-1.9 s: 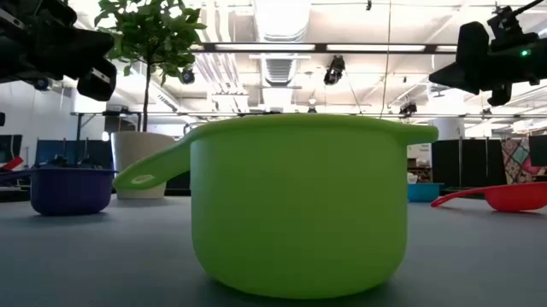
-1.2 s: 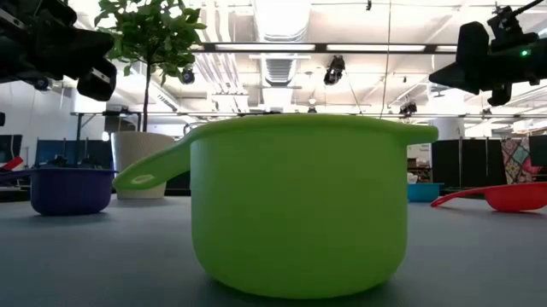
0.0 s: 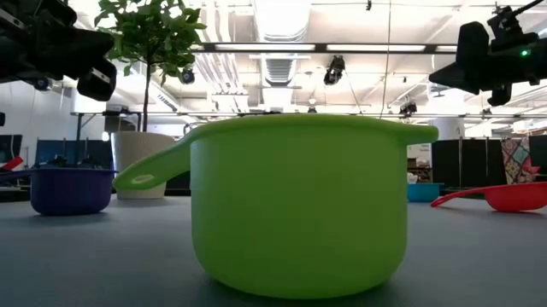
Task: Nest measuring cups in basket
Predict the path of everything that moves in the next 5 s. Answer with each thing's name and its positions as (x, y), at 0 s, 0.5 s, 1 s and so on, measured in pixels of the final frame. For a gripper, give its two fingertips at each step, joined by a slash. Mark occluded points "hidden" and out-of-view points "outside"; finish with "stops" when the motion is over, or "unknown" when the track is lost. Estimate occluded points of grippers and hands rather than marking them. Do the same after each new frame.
robot's left gripper: (110, 41)/(110, 41) (110, 41)/(110, 41) (110, 41)/(110, 41) (110, 41)/(110, 41) (110, 41)/(110, 41) (116, 19)/(116, 19) (127, 47)/(127, 47) (122, 46)/(114, 43) (180, 98)/(109, 85) (198, 143)/(114, 133) (227, 136)/(149, 121)

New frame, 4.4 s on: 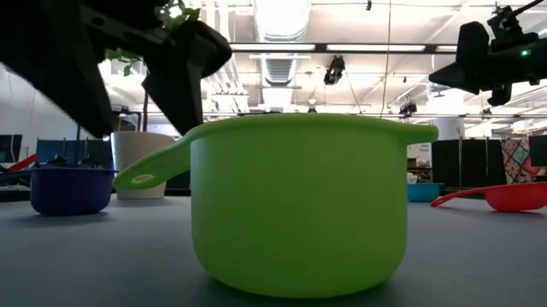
green measuring cup: (282, 204) (282, 204) (282, 204) (285, 202) (302, 198) (219, 164) (79, 49) hidden hidden hidden hidden
robot's left gripper: (192, 142)/(109, 134) (223, 133)/(139, 116) (224, 191)/(141, 195) (223, 200)/(168, 205) (220, 201)/(187, 206) (153, 164)/(119, 161) (14, 79)/outside outside outside outside outside

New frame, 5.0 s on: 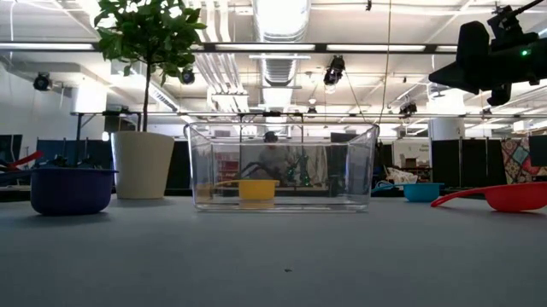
robot's left gripper: outside outside outside outside outside outside outside outside (20, 140)/outside (34, 166)/outside (35, 186)/outside

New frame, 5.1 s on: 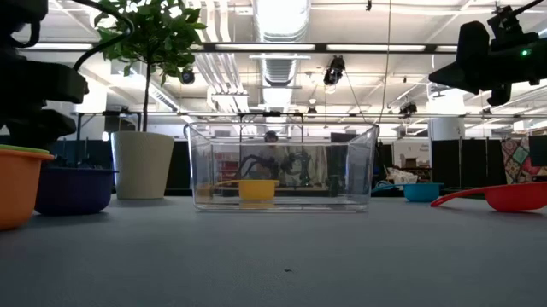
dark purple measuring cup: (65, 191) (73, 168) (41, 93) (20, 117) (8, 157) (5, 164) stops
robot's left gripper: (32, 187)/outside (28, 174)/(9, 172) outside outside outside (57, 33)/outside (147, 7)/outside (153, 12)/outside (157, 24)/(141, 0) (182, 46)/(179, 35) (190, 61)/(190, 50)
robot's right gripper: (428, 81)/(428, 82) (428, 82)/(428, 82) (428, 82)/(428, 82) (428, 82)/(428, 82) (428, 82)/(428, 82) (428, 82)/(428, 82) (428, 81)/(428, 82) (428, 82)/(428, 82) (428, 81)/(428, 81) (426, 70)/(426, 70) (393, 20)/(393, 20)

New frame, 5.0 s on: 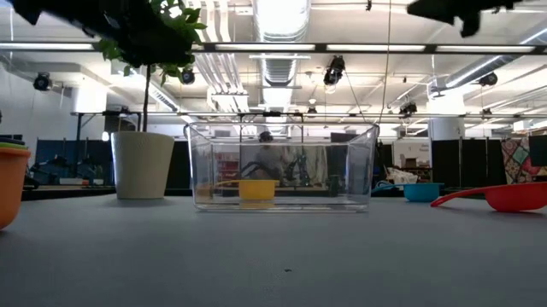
yellow measuring cup: (252, 189) (252, 189) (252, 189) (252, 189) (254, 188) (255, 168) (245, 107) (242, 102) (235, 96) (229, 90) (227, 87)
robot's left gripper: (190, 61)/(190, 50) (182, 46)/(178, 29) (159, 49)/(151, 29) (156, 52)/(148, 32) (155, 54)/(148, 34) (156, 51)/(149, 30) (161, 42)/(154, 22) (178, 42)/(172, 29) (195, 55)/(195, 52) (203, 70)/(203, 72) (201, 76)/(201, 76)
robot's right gripper: (393, 20)/(393, 20) (308, 51)/(311, 55) (270, 130)/(274, 133) (258, 173)/(260, 176) (260, 190)/(262, 192) (261, 165)/(261, 165) (251, 102)/(251, 102) (252, 105)/(252, 105) (245, 95)/(245, 95) (240, 89)/(240, 89) (239, 88)/(239, 88)

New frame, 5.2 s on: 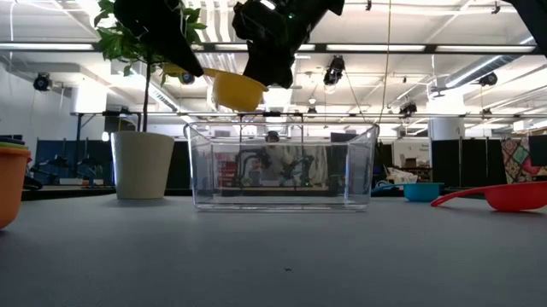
yellow measuring cup: (227, 88) (220, 112) (283, 181) (245, 189) (245, 189) (245, 189) (245, 189) (247, 188) (250, 184) (250, 169) (243, 136)
robot's left gripper: (201, 76)/(201, 76) (192, 71)/(191, 71) (164, 43)/(164, 43) (161, 56)/(161, 56) (158, 65)/(155, 58) stops
robot's right gripper: (239, 87)/(239, 87) (242, 68)/(244, 74) (264, 29)/(266, 42) (287, 114)/(285, 119) (279, 155)/(272, 154) (274, 159)/(264, 155) (277, 162)/(265, 158) (275, 161)/(259, 154) (272, 174)/(254, 165) (269, 194)/(253, 183) (255, 165)/(254, 165)

